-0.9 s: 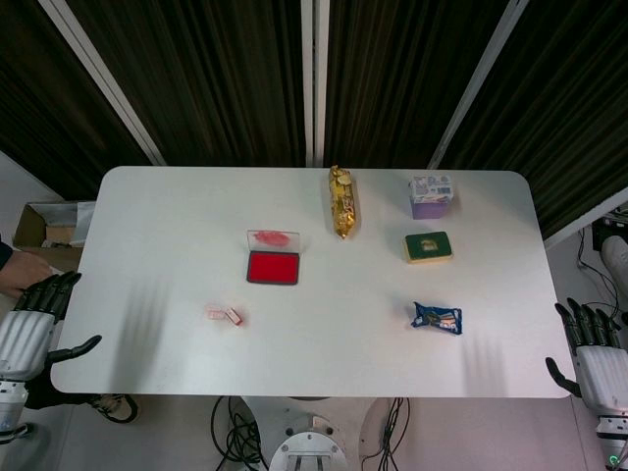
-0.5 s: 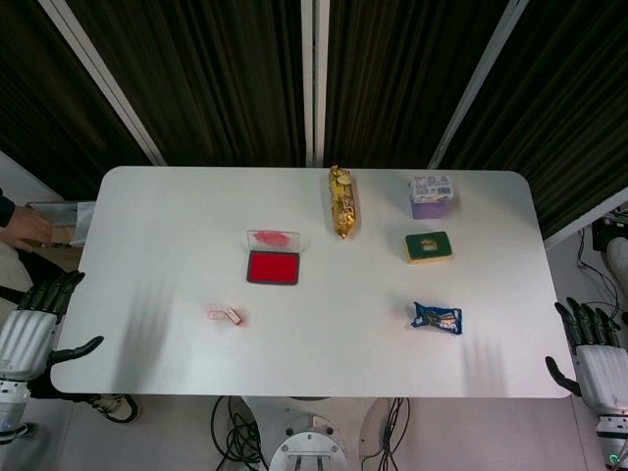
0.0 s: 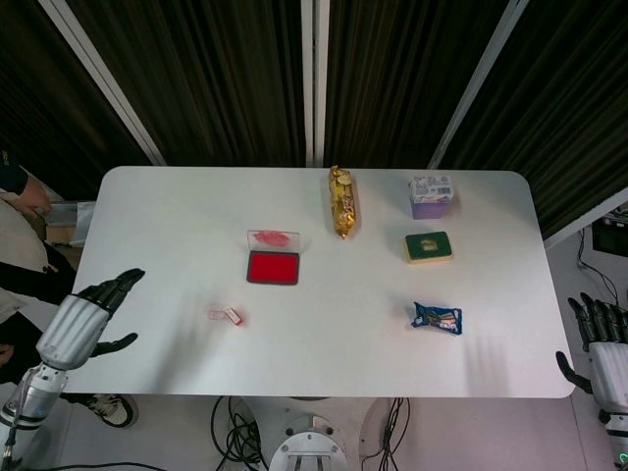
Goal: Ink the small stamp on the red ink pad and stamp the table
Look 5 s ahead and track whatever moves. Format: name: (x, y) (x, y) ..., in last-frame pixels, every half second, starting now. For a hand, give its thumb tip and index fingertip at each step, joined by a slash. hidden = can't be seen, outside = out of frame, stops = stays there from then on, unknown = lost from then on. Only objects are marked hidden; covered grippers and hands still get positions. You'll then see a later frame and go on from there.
small stamp: (234, 316) (234, 316) (234, 316) (234, 316) (234, 316) (234, 315) (237, 309) (254, 289) (267, 271) (272, 262) (274, 267)
left robot hand: (136, 336)/(144, 272) (198, 342)/(232, 297) (217, 331)/(244, 300) (229, 329)/(248, 309) (234, 324)/(248, 309) (237, 320)/(246, 310) (240, 315)/(248, 305) (259, 295)/(265, 283) (271, 278)/(277, 263) (275, 270)/(280, 255) (276, 274)/(281, 260)
right robot hand: (558, 352)/(569, 299) (564, 351)/(576, 298) (566, 351)/(579, 298) stops
bystander's hand: (36, 217)/(48, 213) (29, 282)/(43, 279) (25, 256)/(37, 254) (23, 209)/(32, 206) (27, 254)/(38, 250) (30, 270)/(41, 268) (34, 239)/(43, 241) (35, 267)/(45, 264) (37, 272)/(47, 266) (38, 235)/(46, 235) (41, 245)/(51, 242)

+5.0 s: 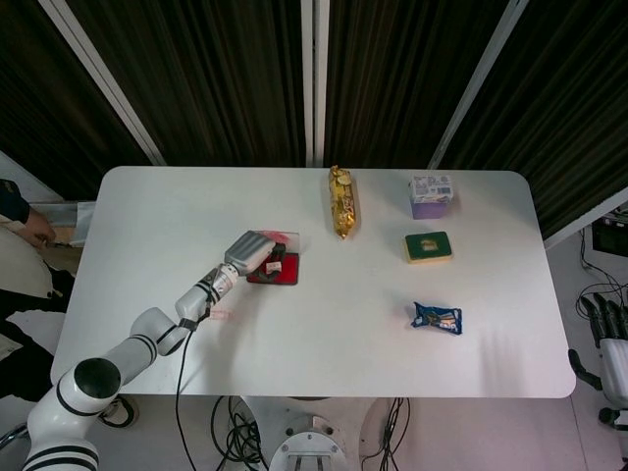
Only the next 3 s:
small stamp: (274, 267) (268, 262) (234, 292) (211, 310) stops
left robot hand: (276, 274)/(281, 260) (272, 270)/(276, 255) (238, 297)/(242, 285) (216, 317)/(219, 304) (214, 318)/(217, 307) (214, 320)/(219, 308) (214, 320)/(225, 305)
right robot hand: (570, 350)/(582, 297) (568, 350)/(579, 298) (559, 347)/(569, 295) (556, 351)/(564, 299) (560, 351)/(569, 299) (563, 351)/(572, 298) (565, 351)/(574, 299)
bystander's hand: (41, 245)/(51, 242) (31, 265)/(41, 263) (34, 227)/(43, 227) (33, 245)/(44, 244) (30, 268)/(40, 263) (36, 245)/(46, 242) (39, 234)/(47, 232)

